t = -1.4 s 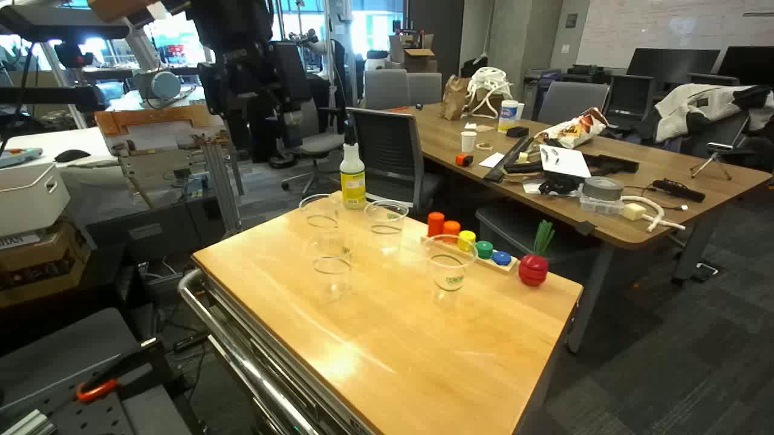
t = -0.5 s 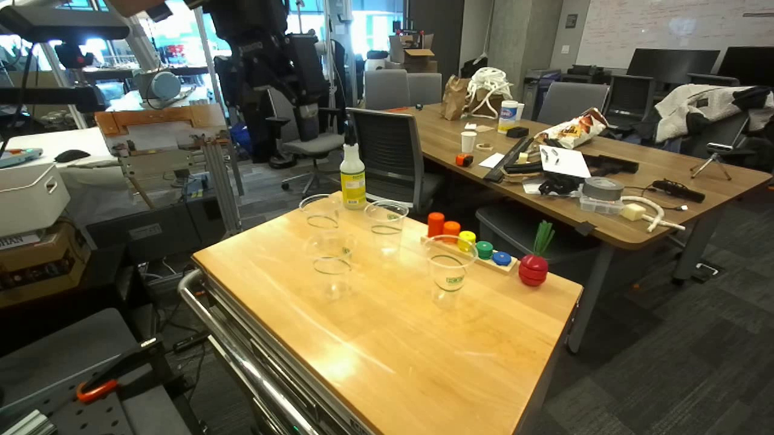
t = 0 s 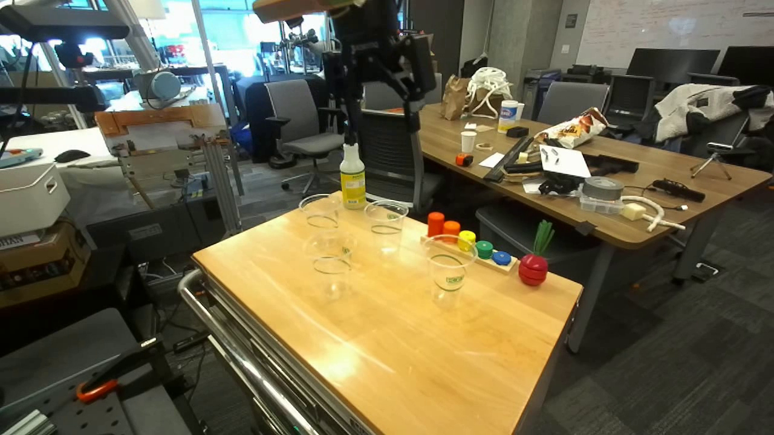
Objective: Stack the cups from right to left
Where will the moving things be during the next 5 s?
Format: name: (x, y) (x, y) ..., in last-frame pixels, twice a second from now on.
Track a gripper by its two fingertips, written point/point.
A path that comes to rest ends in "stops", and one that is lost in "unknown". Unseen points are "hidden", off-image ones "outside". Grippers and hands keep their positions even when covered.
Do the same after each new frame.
clear plastic cup: (449, 269) (449, 269) (449, 269) (449, 269) (449, 269) (447, 269) (444, 270) (439, 243) (408, 174) (378, 180) (378, 195)
gripper: (414, 132)/(362, 132) (462, 189)/(406, 184) (480, 232)/(424, 222) (482, 262)/(431, 247) (490, 272)/(444, 255) (483, 280)/(464, 271) (466, 269)/(462, 267) (463, 231)/(460, 230) (413, 139)/(411, 138) (385, 157)/(383, 156) (389, 185)/(388, 183)

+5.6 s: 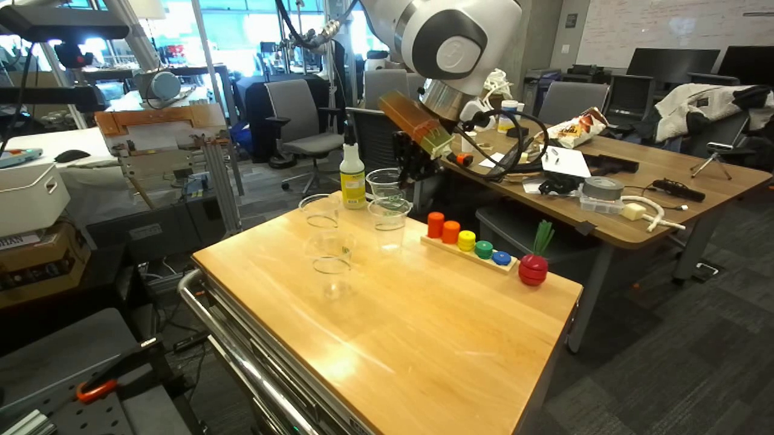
clear plastic cup: (387, 198) (387, 208) (387, 217) (387, 221) (387, 221) (387, 221) (383, 224) (389, 213) (395, 186) (367, 158) (334, 167)
clear plastic cup: (388, 225) (388, 225) (387, 226) (387, 226) (387, 226) (387, 226) (384, 228) (391, 217) (397, 191) (369, 164) (335, 173)
gripper: (402, 190)/(400, 187) (417, 200)/(395, 185) (444, 217)/(405, 204) (430, 211)/(394, 200) (423, 222)/(389, 210) (407, 226)/(386, 217) (394, 226)/(390, 224) (404, 224)/(402, 223) (415, 177)/(413, 176) (388, 146)/(386, 145) (348, 170)/(346, 168)

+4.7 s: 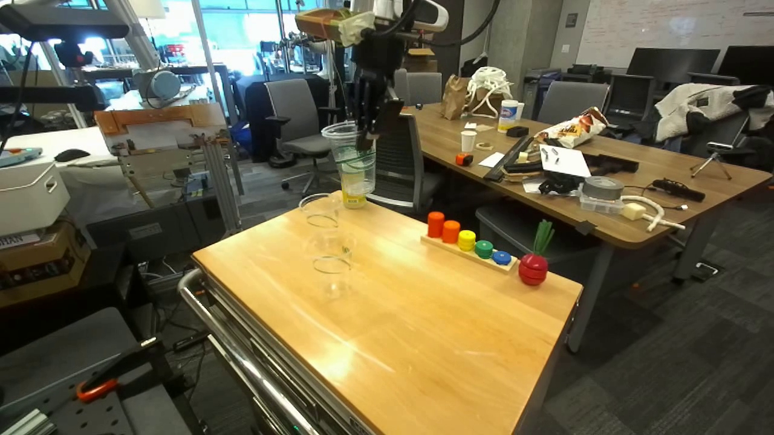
clear plastic cup: (351, 156) (319, 177) (320, 192) (325, 212) (331, 235) (336, 256) stops
clear plastic cup: (352, 162) (320, 183) (321, 198) (326, 218) (331, 240) (336, 261) stops
gripper: (365, 154)/(363, 153) (334, 181)/(332, 179) (334, 194)/(332, 193) (336, 212)/(334, 210) (337, 227)/(335, 225) (355, 230)/(334, 215) (401, 234)/(363, 222) (382, 247)/(350, 229) (374, 254)/(343, 233) (365, 257)/(333, 235) (361, 272)/(325, 250)

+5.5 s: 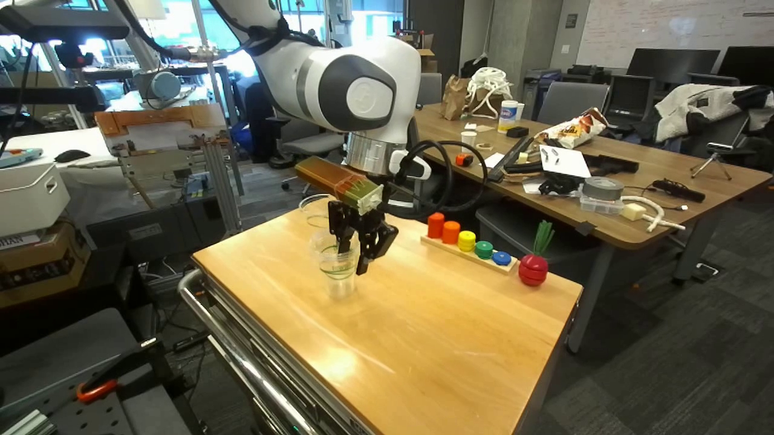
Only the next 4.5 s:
clear plastic cup: (336, 256) (344, 257) (354, 235) (342, 171) (323, 163) (309, 164) (316, 178) (316, 194) (320, 207) (322, 216)
clear plastic cup: (336, 261) (345, 262) (355, 240) (344, 176) (325, 168) (310, 167) (317, 182) (317, 197) (320, 210) (322, 219)
clear plastic cup: (337, 266) (346, 267) (357, 245) (346, 181) (326, 173) (311, 172) (318, 187) (319, 202) (321, 214) (323, 222)
gripper: (361, 274)/(342, 262) (363, 263)/(359, 261) (371, 247)/(368, 245) (359, 168)/(357, 167) (320, 151)/(318, 149) (322, 167)/(320, 165) (331, 180)/(329, 178) (329, 195)/(327, 193) (331, 194)/(316, 184) (347, 144)/(315, 133)

